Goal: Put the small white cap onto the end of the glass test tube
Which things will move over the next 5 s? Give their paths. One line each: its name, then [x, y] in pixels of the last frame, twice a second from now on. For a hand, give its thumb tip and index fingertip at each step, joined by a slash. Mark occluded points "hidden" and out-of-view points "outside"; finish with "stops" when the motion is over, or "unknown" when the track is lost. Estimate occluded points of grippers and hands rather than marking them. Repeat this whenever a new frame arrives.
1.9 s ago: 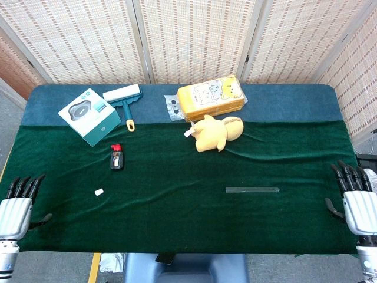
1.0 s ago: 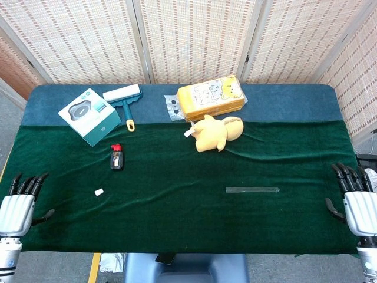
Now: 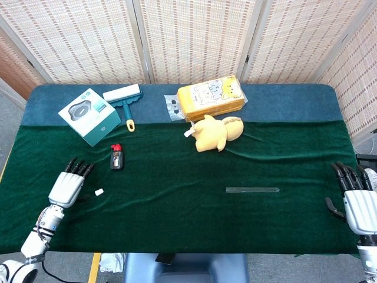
small white cap: [99, 192] [99, 192] [104, 190] [109, 187] stops
left robot hand: [90, 196]/[95, 165] [94, 195]/[98, 163] [100, 192]/[105, 160] [107, 187]/[115, 155] [107, 188]/[116, 155] [104, 188]/[108, 157] [107, 195]/[112, 175] [109, 192]/[111, 183] stops
right robot hand: [326, 198]/[332, 164] [327, 198]/[333, 164] [328, 199]/[335, 165] [330, 200]/[336, 166] [331, 200]/[338, 166] [331, 200]/[338, 166] [330, 201]/[336, 167] [334, 200]/[341, 166] [337, 197]/[344, 163] stops

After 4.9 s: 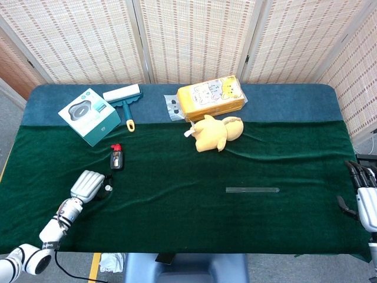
small white cap: [108, 188] [109, 186] [107, 185] [106, 188] [105, 191] [104, 192] [104, 192] [103, 192] [103, 192] [103, 190] [107, 181]
glass test tube: [253, 190] [253, 190] [253, 190] [253, 190] [253, 190] [253, 190] [253, 190] [253, 190] [252, 189] [251, 187] [237, 183]
left robot hand: [110, 192]/[111, 185] [110, 190]/[111, 183] [108, 188]/[109, 182] [107, 191]/[108, 185] [106, 194]/[107, 187] [105, 195]/[107, 188] [104, 195]/[106, 188] [104, 195]/[106, 188] [103, 195]/[105, 189] [103, 193]/[105, 186] [106, 184]/[107, 177]
right robot hand: [339, 196]/[346, 162] [337, 196]/[344, 162] [311, 194]/[313, 167] [280, 195]/[280, 175] [266, 195]/[264, 179] [258, 196]/[256, 181] [256, 194]/[254, 183] [255, 193]/[253, 185] [253, 192]/[252, 185] [252, 190]/[251, 183] [237, 186]/[235, 179]

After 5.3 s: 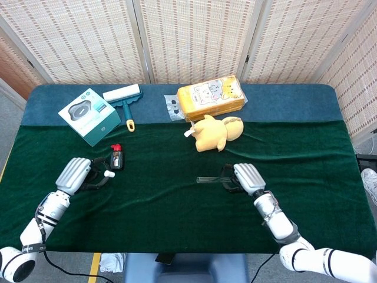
small white cap: [110, 174] [133, 174] [149, 176] [157, 178] [160, 179] [161, 179] [161, 179] [161, 180] [167, 181] [195, 183] [198, 189]
glass test tube: [224, 180] [202, 181] [193, 180] [190, 180] [190, 180] [190, 180] [190, 180] [190, 179] [194, 178] [222, 179] [224, 183]
left robot hand: [108, 177]/[109, 170] [130, 177]/[132, 170] [147, 180]/[148, 173] [154, 181]/[156, 174] [157, 182]/[158, 175] [158, 183]/[159, 175] [159, 183]/[161, 175] [160, 184]/[162, 176] [158, 192]/[163, 157] [140, 189]/[143, 152] [137, 188]/[139, 150]
right robot hand: [223, 183]/[222, 177] [199, 184]/[198, 178] [190, 184]/[188, 177] [186, 183]/[185, 177] [185, 183]/[184, 177] [184, 184]/[183, 177] [183, 184]/[182, 177] [183, 183]/[182, 176] [192, 182]/[191, 175] [221, 183]/[220, 176] [224, 186]/[223, 178]

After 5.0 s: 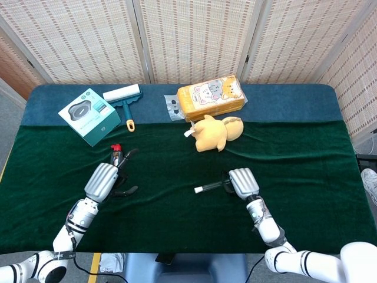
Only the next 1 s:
left robot hand: [137, 187]/[138, 150] [124, 185]/[126, 152] [88, 185]/[86, 158]
right robot hand: [224, 186]/[223, 178] [237, 181]/[233, 168] [278, 178]/[275, 159]

